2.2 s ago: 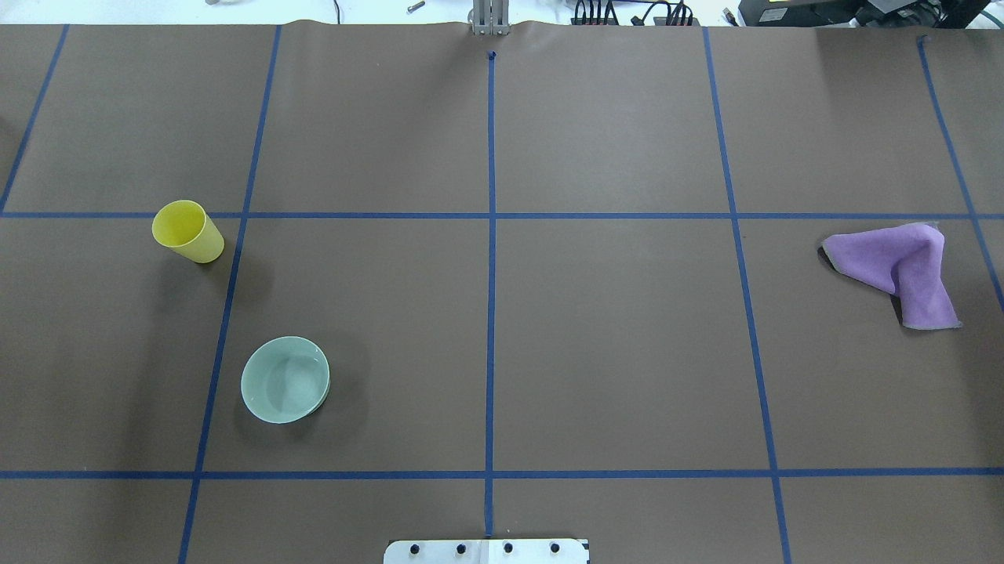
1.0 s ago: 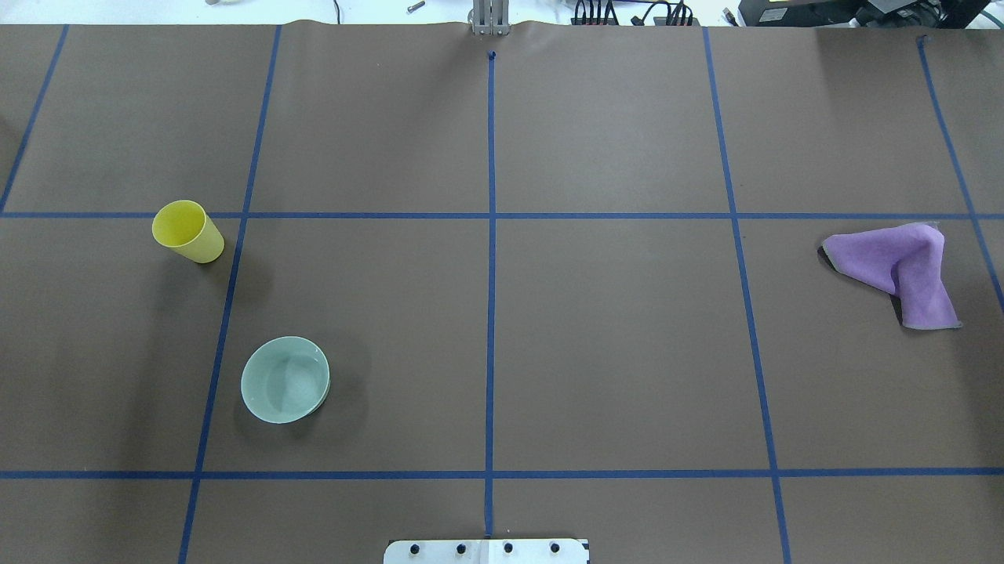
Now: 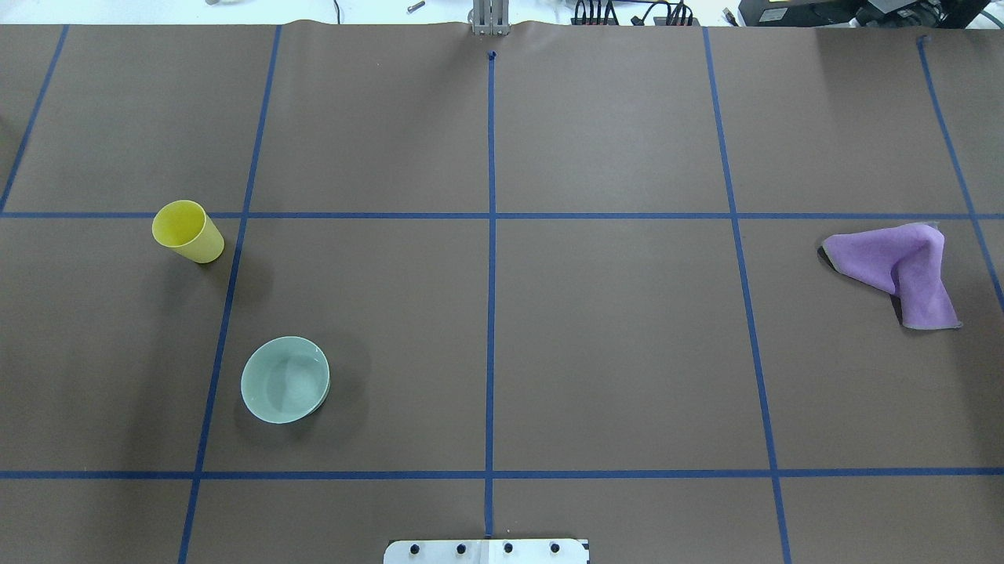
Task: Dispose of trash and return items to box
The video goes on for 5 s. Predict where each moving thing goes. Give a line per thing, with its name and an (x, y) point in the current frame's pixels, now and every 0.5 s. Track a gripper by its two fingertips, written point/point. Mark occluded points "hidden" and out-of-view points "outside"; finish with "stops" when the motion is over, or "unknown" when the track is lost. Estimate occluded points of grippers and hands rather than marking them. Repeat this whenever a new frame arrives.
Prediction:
yellow cup: (188, 232) (188, 232) (188, 232) (188, 232) (188, 232) (188, 232) (188, 232) (188, 232) (189, 228) (171, 204) (122, 163)
robot's left gripper: outside outside outside outside outside/(23, 177) (72, 208)/(132, 199) (111, 214)/(168, 205) (133, 232)/(186, 226) (157, 233)/(175, 231) (152, 210)/(153, 210) (19, 137)/(20, 136)

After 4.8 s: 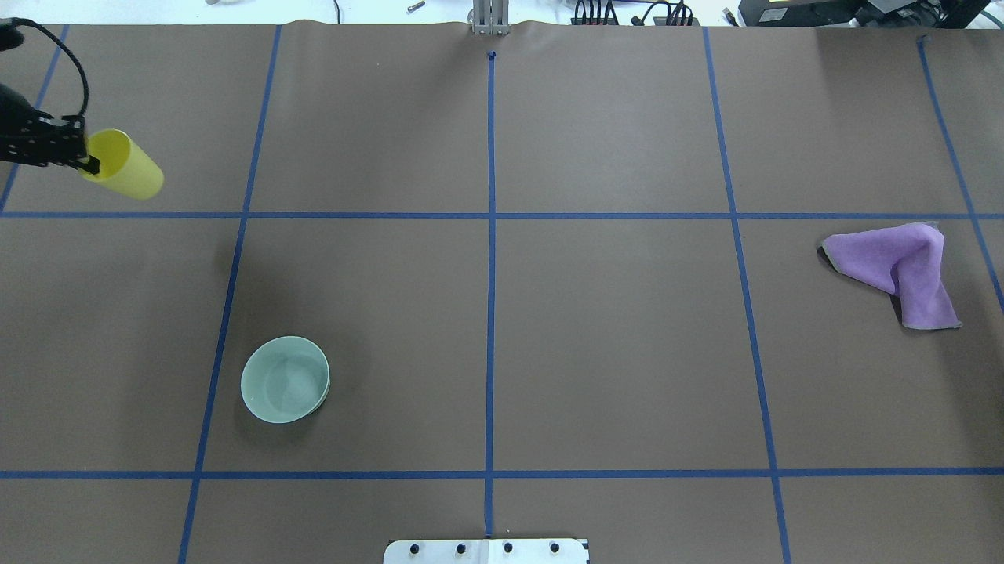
robot's left gripper: (92, 170)/(94, 169) outside outside outside outside outside outside outside outside outside outside
robot's right gripper: outside outside outside outside outside outside outside outside outside outside (1002, 247)/outside

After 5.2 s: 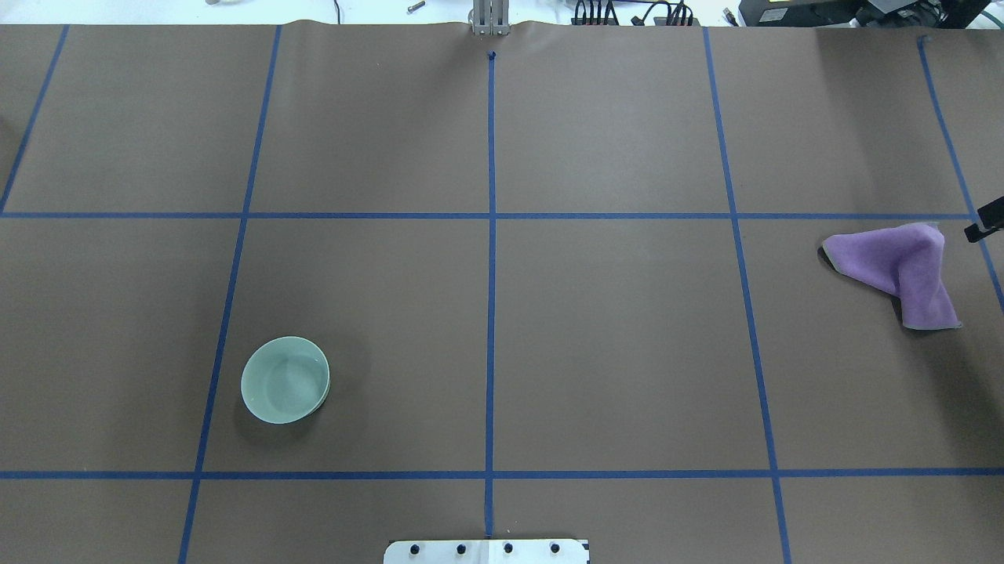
pale green bowl: (286, 379) (286, 379) (286, 379) (286, 379) (286, 379) (286, 379) (286, 379) (284, 371) (279, 350) (275, 330) (236, 243)
purple cloth: (899, 269) (899, 269) (896, 268) (912, 245) (931, 216) (957, 217) (983, 221) (998, 224) hidden hidden hidden
robot's left gripper: outside outside outside/(31, 156) (56, 224)/(119, 210) (132, 278)/(194, 265) (193, 344)/(255, 335) (213, 376)/(272, 370) (238, 379)/(274, 375) (257, 384)/(258, 384) (236, 345)/(237, 344) (197, 256)/(198, 255)
robot's right gripper: (963, 237)/outside (906, 240)/(953, 235) (879, 254)/(921, 247) (894, 235)/(901, 234) (948, 198)/(949, 198) outside outside outside outside outside outside

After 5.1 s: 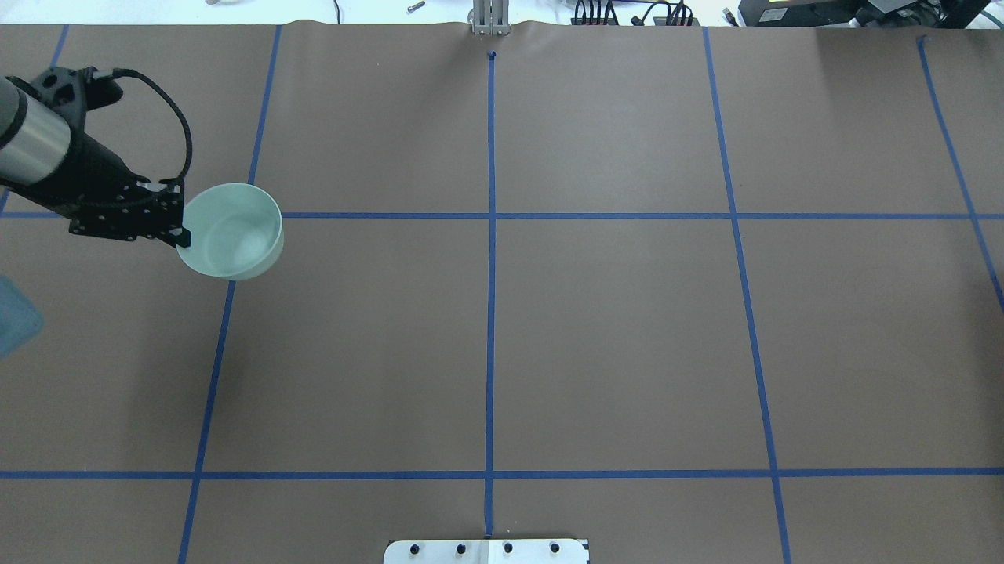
pale green bowl: (231, 230) (130, 104) (6, 16) hidden hidden hidden hidden hidden hidden hidden hidden
robot's left gripper: (186, 241)/(187, 241) (73, 99)/(74, 98) outside outside outside outside outside outside outside outside outside

